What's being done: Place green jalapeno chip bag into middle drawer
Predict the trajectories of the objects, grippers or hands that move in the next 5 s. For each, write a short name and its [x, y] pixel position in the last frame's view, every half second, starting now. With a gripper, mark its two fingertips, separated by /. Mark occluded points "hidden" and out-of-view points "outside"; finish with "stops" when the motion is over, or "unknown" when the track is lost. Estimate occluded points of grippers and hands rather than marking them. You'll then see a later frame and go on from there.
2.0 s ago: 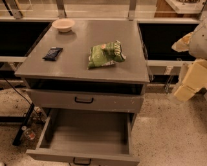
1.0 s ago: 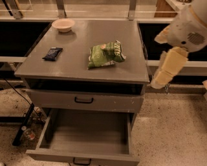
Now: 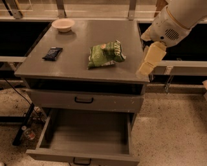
robot gripper: [140, 76]/[142, 38] [119, 61]/[123, 27] [114, 56]/[118, 24] [104, 55]/[109, 26] [101, 56]/[106, 28] [99, 58]/[105, 30] [98, 61]/[105, 33] [97, 62]/[103, 35] [96, 63]/[103, 36] [97, 64]/[102, 38] [99, 64]/[103, 39]

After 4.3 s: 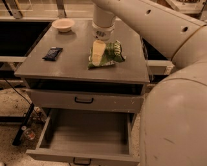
green jalapeno chip bag: [106, 55] [106, 55] [106, 55] [106, 55] [107, 54] [108, 53] [111, 47] [120, 42] [136, 38] [145, 39] [146, 39]
robot gripper: [96, 64]/[102, 37] [98, 64]/[102, 39] [100, 63]/[103, 40] [102, 62]/[104, 43] [103, 60]/[104, 47] [103, 58]/[104, 49] [106, 52]/[107, 44] [114, 49]/[114, 41] [130, 48]/[130, 39] [138, 49]/[138, 40] [139, 48]/[139, 40]

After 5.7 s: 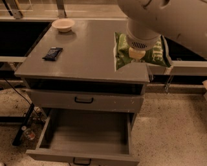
green jalapeno chip bag: [142, 50] [139, 65] [138, 75] [135, 84] [131, 96] [126, 107] [120, 111] [115, 117] [114, 119] [110, 124] [106, 127]
robot gripper: [136, 59]/[136, 50] [133, 74]/[133, 65] [130, 84]/[131, 76] [128, 92]/[129, 84] [125, 103]/[126, 95] [121, 113]/[121, 106] [116, 117]/[116, 110] [112, 122]/[112, 115] [111, 124]/[111, 118] [106, 130]/[107, 123] [102, 134]/[103, 127]

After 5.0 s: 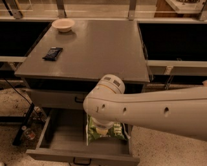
green jalapeno chip bag: [106, 127] [106, 128] [103, 128] [103, 130] [103, 132] [101, 133] [99, 134] [98, 136] [98, 137] [99, 138] [99, 140]
robot gripper: [102, 134]/[103, 127] [101, 134]/[103, 127] [99, 134]/[101, 127] [99, 136]/[101, 129] [98, 137]/[100, 131] [97, 139]/[99, 132] [95, 139]/[96, 133] [95, 140]/[96, 134] [95, 141]/[96, 135] [95, 143]/[97, 137] [96, 144]/[98, 138]

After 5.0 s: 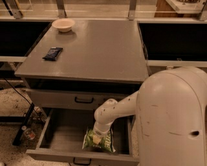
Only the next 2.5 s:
robot gripper: [96, 144]/[98, 138] [96, 145]/[98, 139] [96, 145]/[98, 139] [96, 145]/[98, 139] [96, 146]/[98, 139] [92, 151]/[99, 135]

